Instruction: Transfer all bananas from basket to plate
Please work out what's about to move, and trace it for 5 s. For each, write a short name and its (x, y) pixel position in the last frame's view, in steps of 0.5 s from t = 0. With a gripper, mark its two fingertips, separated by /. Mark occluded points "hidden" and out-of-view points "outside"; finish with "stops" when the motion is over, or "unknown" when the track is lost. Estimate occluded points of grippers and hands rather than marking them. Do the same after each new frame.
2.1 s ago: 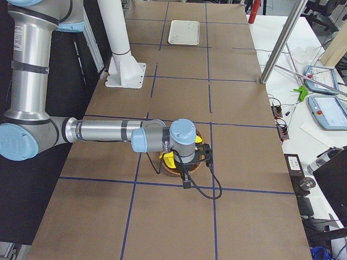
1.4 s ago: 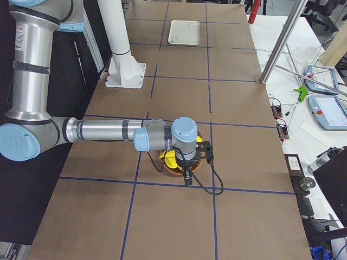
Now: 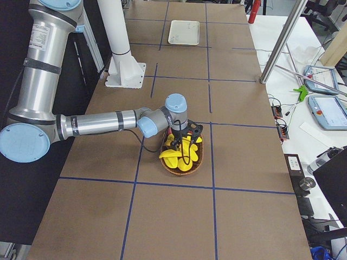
yellow banana: (189, 151) (189, 151) (189, 151) (190, 149) (194, 143) (198, 130) (203, 116) (206, 103) (208, 90) (209, 76) (206, 65)
robot's left gripper: outside outside outside outside outside outside outside (203, 3)/(203, 6) (200, 14)/(201, 15) (196, 25)/(201, 26) (192, 38)/(200, 38)
robot's right gripper: (185, 137)/(179, 149) (180, 139)/(174, 149) (180, 139)/(175, 147) (180, 140)/(177, 145) (184, 132)/(183, 138) (191, 124)/(191, 130) (193, 115)/(193, 122) (197, 97)/(198, 103) (200, 82)/(202, 87) (200, 72)/(202, 78) (195, 65)/(197, 70)

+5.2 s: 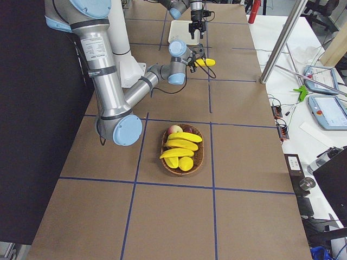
yellow banana: (204, 62) (202, 58) (200, 55) (198, 51) (198, 51) (198, 50) (198, 50) (198, 50) (197, 45) (195, 39) (192, 33)
robot's left gripper: (193, 40)/(201, 39) (196, 45)/(206, 43) (197, 50)/(207, 47) (197, 53)/(207, 51) (198, 54)/(206, 51) (200, 54)/(204, 53) (200, 54)/(204, 53) (200, 54)/(204, 53) (201, 50)/(204, 50) (197, 41)/(200, 41) (194, 29)/(195, 30)
robot's right gripper: (194, 62)/(195, 67) (191, 56)/(192, 61) (189, 52)/(190, 58) (188, 50)/(189, 56) (188, 50)/(189, 55) (188, 50)/(189, 55) (187, 47)/(189, 57) (188, 47)/(190, 60) (195, 58)/(196, 71) (199, 78)/(200, 91) (200, 90)/(203, 103)

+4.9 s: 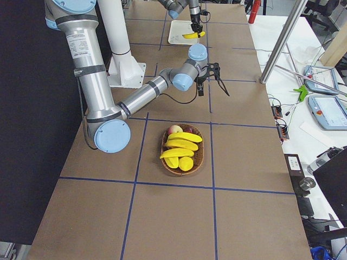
yellow banana: (194, 35) (188, 26) stops
robot's left gripper: (195, 31)/(197, 32) (189, 24)/(190, 26) (189, 22)/(190, 23) (190, 16)/(194, 19) (194, 13)/(197, 15) stops
robot's right gripper: (200, 87)/(202, 100) (200, 95)/(203, 108) (197, 96)/(201, 109) (192, 103)/(197, 116) (182, 120)/(186, 133) (171, 135)/(176, 149) (168, 146)/(173, 160) (167, 150)/(172, 162) (170, 150)/(174, 160) (172, 151)/(174, 157) (172, 151)/(175, 156)

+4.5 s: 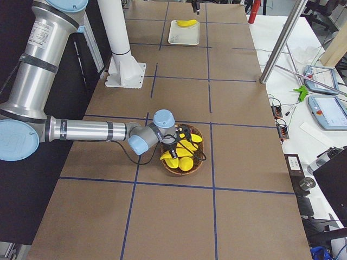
yellow banana: (177, 153) (179, 154) (185, 150) (196, 135) (200, 113) (204, 89) (205, 74) (203, 62) (201, 56) (199, 53) (197, 49)
robot's left gripper: (195, 13)/(198, 15) (195, 13)/(198, 15) (194, 13)/(197, 15) (195, 13)/(198, 14) (200, 12)/(202, 13) (202, 19)/(205, 18) (199, 27)/(205, 25) (198, 36)/(207, 34) (197, 46)/(206, 44) (194, 50)/(204, 48) (194, 51)/(204, 49)
robot's right gripper: (172, 151)/(174, 158) (172, 151)/(175, 156) (178, 151)/(180, 157) (188, 135)/(190, 140) (198, 106)/(200, 112) (199, 87)/(201, 92) (196, 69)/(198, 74) (194, 58)/(195, 63) (191, 52)/(192, 57) (188, 50)/(189, 55) (187, 48)/(188, 53)

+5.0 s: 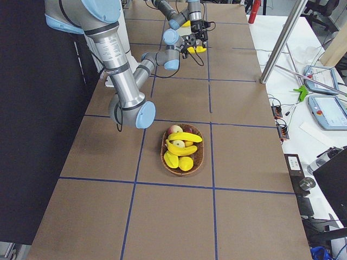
yellow banana: (197, 49) (196, 49) (196, 48) (195, 45) (194, 39) (193, 33) (192, 29) (190, 27) stops
robot's left gripper: (194, 51)/(203, 49) (194, 52)/(203, 50) (197, 53)/(201, 52) (198, 53)/(201, 52) (199, 50)/(202, 50) (200, 39)/(202, 40) (194, 29)/(196, 30) (192, 23)/(193, 25) (192, 22)/(195, 24) (191, 19)/(196, 22) (195, 17)/(199, 19)
robot's right gripper: (187, 48)/(188, 53) (186, 47)/(187, 52) (185, 48)/(186, 53) (185, 44)/(187, 55) (189, 46)/(190, 59) (195, 59)/(196, 71) (197, 76)/(199, 88) (197, 80)/(200, 91) (196, 80)/(200, 90) (196, 83)/(200, 94) (187, 100)/(192, 112)

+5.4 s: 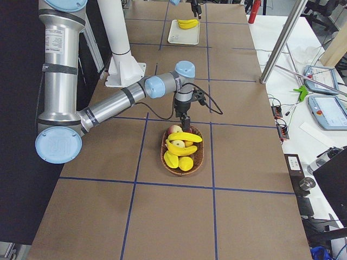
curved yellow banana: (181, 150) (181, 150) (181, 150) (181, 150) (181, 150) (181, 151) (181, 150) (182, 148) (183, 145) (190, 127) (198, 106)
robot's right gripper: (177, 119)/(183, 131) (177, 132)/(179, 144) (177, 139)/(176, 148) (176, 144)/(175, 153) (175, 144)/(175, 152) (175, 146)/(175, 154) (176, 149)/(176, 156) (176, 148)/(177, 153) (179, 141)/(179, 146) (191, 133)/(192, 137) (196, 106)/(197, 110)

